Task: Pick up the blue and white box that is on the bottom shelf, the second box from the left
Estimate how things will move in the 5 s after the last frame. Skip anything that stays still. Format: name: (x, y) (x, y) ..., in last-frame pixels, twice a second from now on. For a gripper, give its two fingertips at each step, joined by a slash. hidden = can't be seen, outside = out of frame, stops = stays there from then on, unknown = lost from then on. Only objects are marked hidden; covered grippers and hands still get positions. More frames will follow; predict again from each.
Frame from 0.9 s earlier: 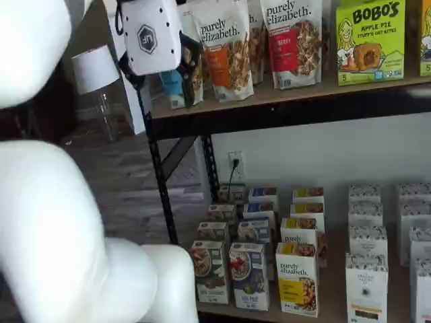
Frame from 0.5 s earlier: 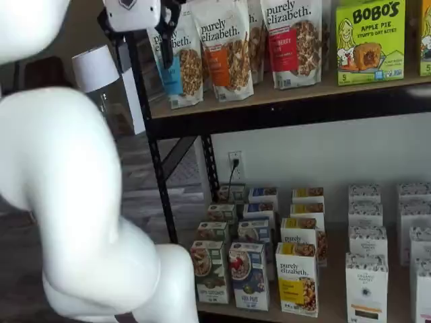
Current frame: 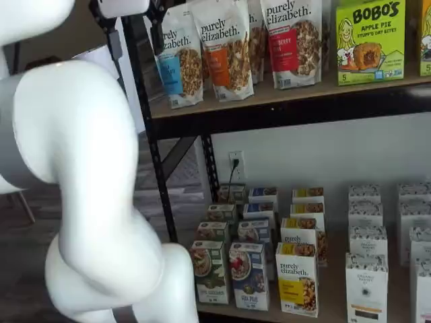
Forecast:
gripper: (117, 53)/(155, 48) (123, 67)/(160, 62) (132, 82)/(168, 77) (141, 95)/(177, 90) (148, 111)/(183, 107) (157, 128)/(191, 125) (164, 149)/(196, 147) (172, 171)/(203, 170) (178, 193)/(209, 194) (185, 222)/(215, 223) (190, 249)/(219, 250)

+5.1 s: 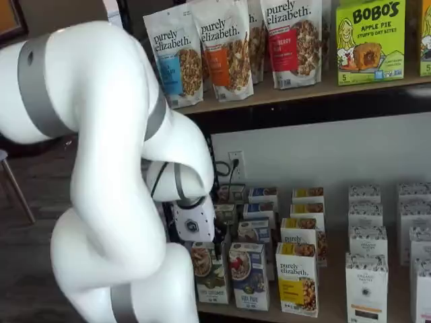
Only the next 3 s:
gripper: (191, 252)/(219, 254) (195, 257)/(223, 258) (201, 257)/(228, 258) (206, 259)/(233, 260) (213, 256)/(238, 257) (218, 255)/(243, 255) (222, 253)/(247, 253)

